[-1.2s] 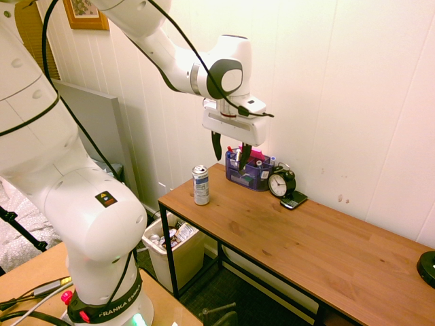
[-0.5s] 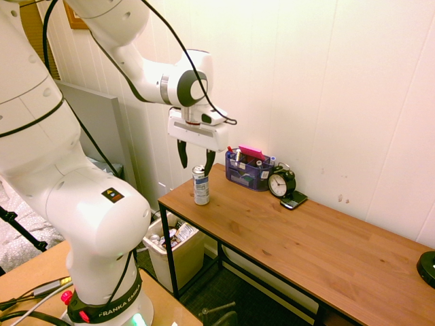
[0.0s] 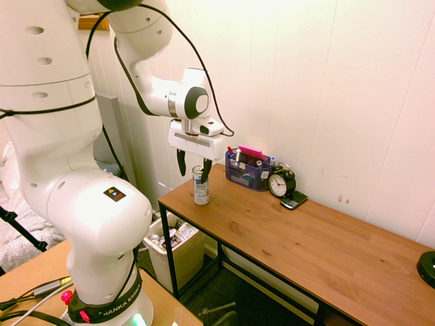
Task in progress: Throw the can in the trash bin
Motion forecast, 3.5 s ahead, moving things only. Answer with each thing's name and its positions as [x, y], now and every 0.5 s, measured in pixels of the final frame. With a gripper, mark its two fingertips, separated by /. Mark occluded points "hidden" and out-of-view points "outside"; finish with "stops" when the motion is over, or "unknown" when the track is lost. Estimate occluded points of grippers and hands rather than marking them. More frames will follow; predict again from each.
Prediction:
white and blue drink can: [201, 185] [201, 185] [201, 185] [198, 183] [171, 171] [144, 158] [148, 169] [170, 233]
gripper: [204, 182]/[186, 175] [208, 183]/[191, 176] [210, 183]/[193, 176] [207, 180]/[193, 175] [203, 179]/[193, 175] [150, 154]/[141, 152] [153, 164]/[146, 162] [159, 162]/[146, 158]

